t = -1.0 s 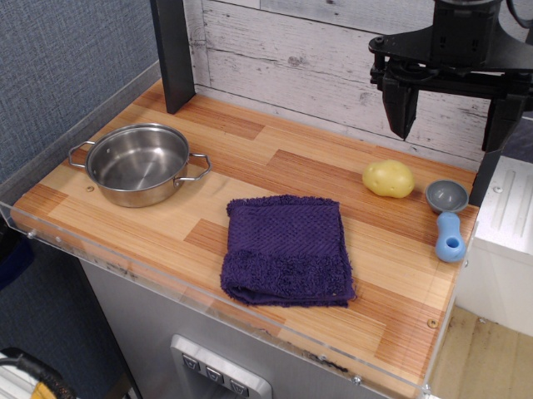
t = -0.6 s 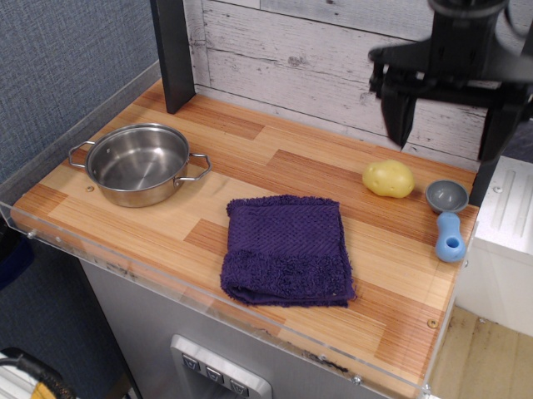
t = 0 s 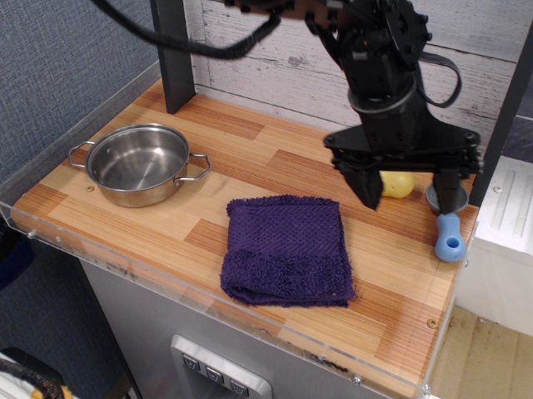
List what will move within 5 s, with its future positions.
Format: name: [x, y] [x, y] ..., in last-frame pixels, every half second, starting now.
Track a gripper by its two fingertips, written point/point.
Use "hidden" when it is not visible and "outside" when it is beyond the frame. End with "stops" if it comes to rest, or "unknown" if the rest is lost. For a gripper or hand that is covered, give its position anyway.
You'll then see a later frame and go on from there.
grey scoop with blue handle: [448, 219] [448, 219] [448, 219] [446, 219] [442, 214] [449, 207] [476, 155] [431, 126] [317, 115] [266, 134] [252, 145]
black robot gripper: [372, 209]/[447, 213] [375, 219]/[444, 223] [396, 233]/[464, 239] [408, 226]/[466, 231] [426, 227]/[460, 232] [431, 221]/[466, 227] [453, 170]/[493, 180] [409, 144]/[452, 148] [299, 134]/[340, 133] [249, 153]/[286, 152] [237, 164]/[270, 163]

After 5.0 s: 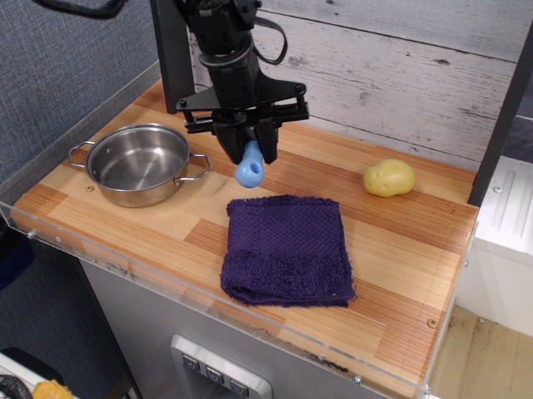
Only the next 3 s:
grey scoop with blue handle: [252, 145] [258, 155] [276, 165] [279, 167] [277, 170] [270, 169] [271, 169]
black robot gripper: [237, 164]/[270, 163] [245, 172]/[275, 171] [264, 180]/[292, 179] [266, 182]/[299, 180] [261, 188]/[317, 180] [261, 158]/[320, 147] [268, 115]/[331, 101]

